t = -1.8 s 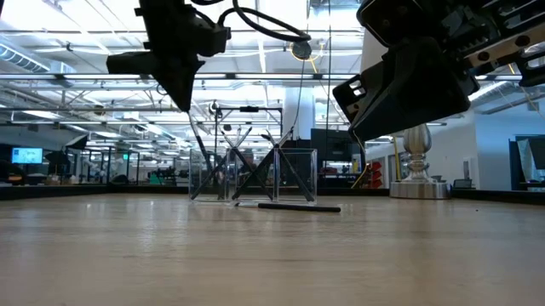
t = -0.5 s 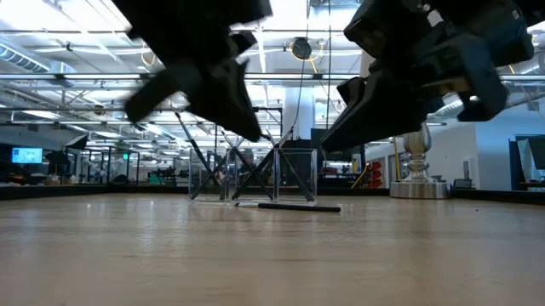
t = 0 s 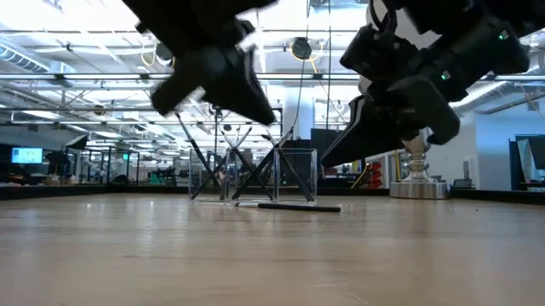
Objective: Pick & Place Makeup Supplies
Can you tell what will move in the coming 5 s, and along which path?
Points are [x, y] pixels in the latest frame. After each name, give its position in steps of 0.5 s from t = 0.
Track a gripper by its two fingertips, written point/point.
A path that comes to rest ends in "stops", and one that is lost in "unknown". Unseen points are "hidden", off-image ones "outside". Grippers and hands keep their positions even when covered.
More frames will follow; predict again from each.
black makeup brush with silver ferrule: [288, 207] [288, 207] [288, 207] [285, 209] [282, 210] [279, 212] [275, 214] [273, 216] [283, 221] [290, 224] [290, 224]
long black makeup brush: [200, 156] [200, 156] [200, 156] [200, 156] [200, 156] [198, 156] [188, 156] stops
clear acrylic brush organizer: [253, 176] [253, 176] [253, 176] [253, 176] [253, 176] [250, 176] [239, 176] stops
robot's left gripper: [275, 125]/[275, 126] [261, 74]/[261, 75] [255, 67]/[254, 68] [214, 104]/[211, 106] [195, 118]/[192, 119] [194, 118]/[191, 120] [195, 118]/[191, 120] [194, 118]/[191, 120] [148, 172]/[143, 174] [142, 191]/[136, 194] [151, 203]/[146, 206]
robot's right gripper: [337, 152]/[337, 152] [317, 175]/[317, 175] [318, 193]/[318, 193] [318, 201]/[318, 201] [320, 192]/[320, 192] [305, 182]/[305, 182] [282, 194]/[282, 194] [291, 201]/[291, 201] [303, 192]/[303, 192] [323, 110]/[323, 110] [434, 111]/[434, 111]

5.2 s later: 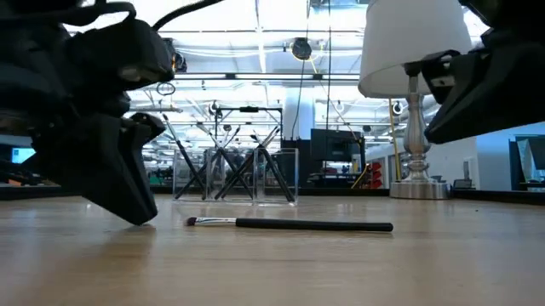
black makeup brush with silver ferrule: [290, 224] [290, 224] [290, 224] [290, 224] [290, 224] [290, 223] [277, 158] [264, 94] [252, 48] [245, 74] [244, 90]
robot's left gripper: [149, 217]/[141, 220] [171, 218]/[142, 219] [187, 219]/[167, 220] [200, 216]/[180, 219] [188, 240]/[172, 247] [158, 257]/[156, 257] [192, 156]/[192, 156] [181, 23]/[181, 23] [211, 29]/[211, 29] [216, 49]/[216, 49] [217, 62]/[217, 62]
robot's right gripper: [431, 125]/[431, 125] [423, 116]/[423, 116] [421, 113]/[421, 113] [421, 113]/[421, 113] [420, 114]/[420, 114] [419, 114]/[419, 114] [419, 114]/[419, 114] [417, 111]/[417, 111] [412, 111]/[412, 111] stops

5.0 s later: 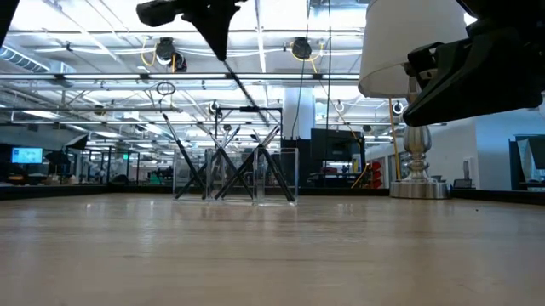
black makeup brush with silver ferrule: [244, 90] [214, 125] [233, 145] [233, 159] [231, 162] stops
robot's left gripper: [217, 62]/[217, 62] [192, 94]/[192, 94] [215, 109]/[215, 109] [213, 126]/[213, 126] [218, 109]/[202, 113] outside outside outside outside [71, 8]/[71, 8] [90, 18]/[90, 18]
robot's right gripper: [412, 111]/[412, 111] [412, 111]/[412, 111] [409, 111]/[409, 111] [410, 112]/[410, 112] [410, 112]/[410, 112] [410, 112]/[410, 112] outside outside outside [448, 29]/[448, 29] [441, 41]/[441, 41]

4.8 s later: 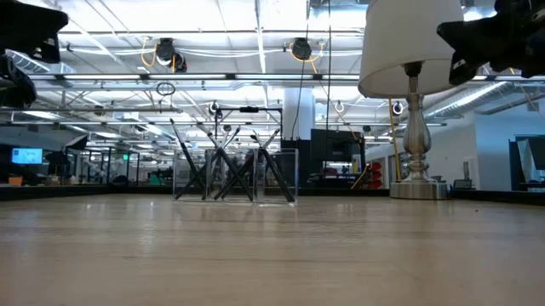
robot's left gripper: [57, 12]/[57, 12] [127, 33]/[127, 33] [146, 51]/[146, 51] [112, 15]/[112, 15] [109, 67]/[109, 67] [113, 74]/[111, 74] [114, 71]/[111, 70] stops
robot's right gripper: [442, 41]/[442, 41] [437, 42]/[437, 42] [439, 40]/[439, 40] [441, 44]/[441, 44] [436, 73]/[436, 73] [431, 70]/[431, 70] stops

